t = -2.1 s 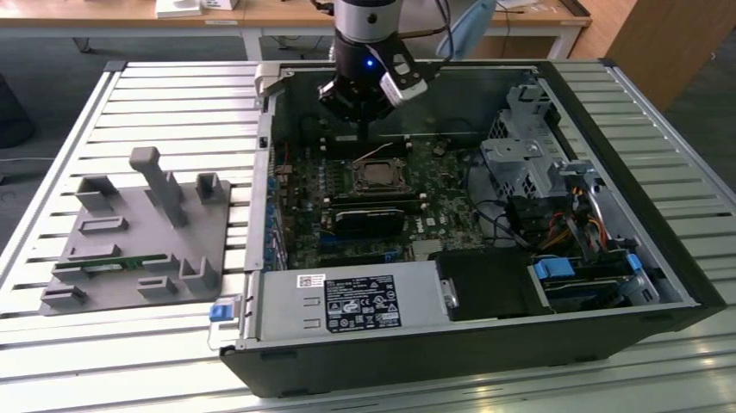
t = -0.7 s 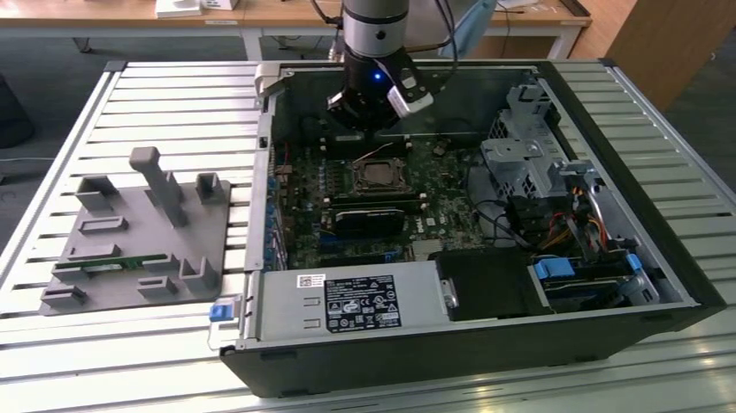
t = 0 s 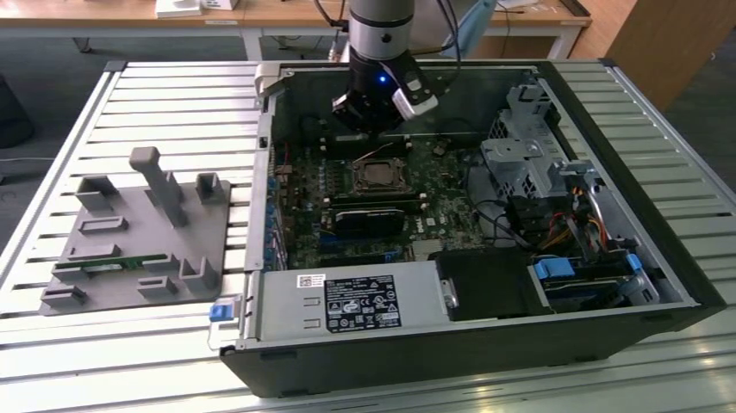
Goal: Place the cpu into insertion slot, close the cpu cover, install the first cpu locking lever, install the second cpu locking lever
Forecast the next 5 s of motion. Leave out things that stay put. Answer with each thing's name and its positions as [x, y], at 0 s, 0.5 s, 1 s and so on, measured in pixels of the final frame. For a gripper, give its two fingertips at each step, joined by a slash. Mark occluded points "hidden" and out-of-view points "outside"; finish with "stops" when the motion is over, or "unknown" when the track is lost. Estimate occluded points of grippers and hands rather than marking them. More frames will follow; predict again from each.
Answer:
gripper: [370, 154]/[370, 154] [371, 154]/[370, 154] [374, 154]/[374, 154] [377, 154]/[377, 154] [380, 155]/[379, 155] [380, 157]/[380, 157] [382, 159]/[381, 159] [382, 161]/[381, 161] stops

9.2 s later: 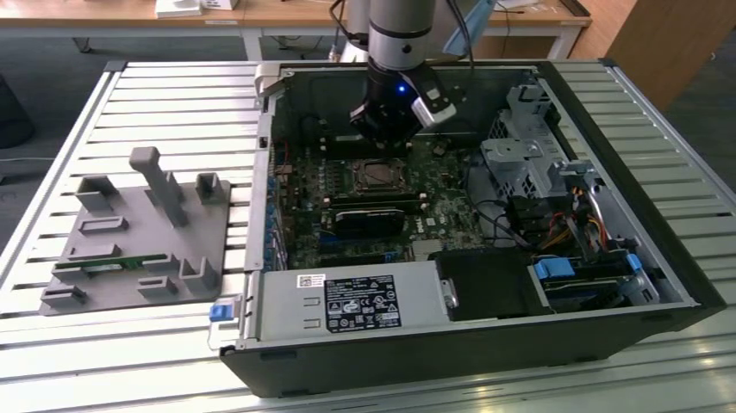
gripper: [385, 164]/[385, 164] [385, 166]/[385, 166] [386, 169]/[386, 169] [387, 172]/[386, 172] [387, 168]/[387, 169] [388, 162]/[387, 162] [388, 161]/[388, 161] [390, 168]/[389, 168] [391, 175]/[391, 175] [391, 181]/[391, 181] [391, 184]/[390, 184]

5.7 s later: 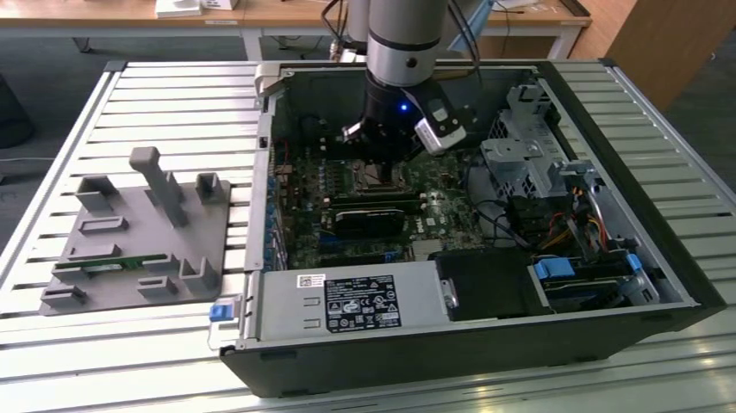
gripper: [383, 186]/[383, 186] [376, 187]/[375, 187] [371, 188]/[370, 188] [370, 189]/[370, 189] [367, 191]/[367, 191] [366, 194]/[365, 194] [365, 197]/[365, 197] stops

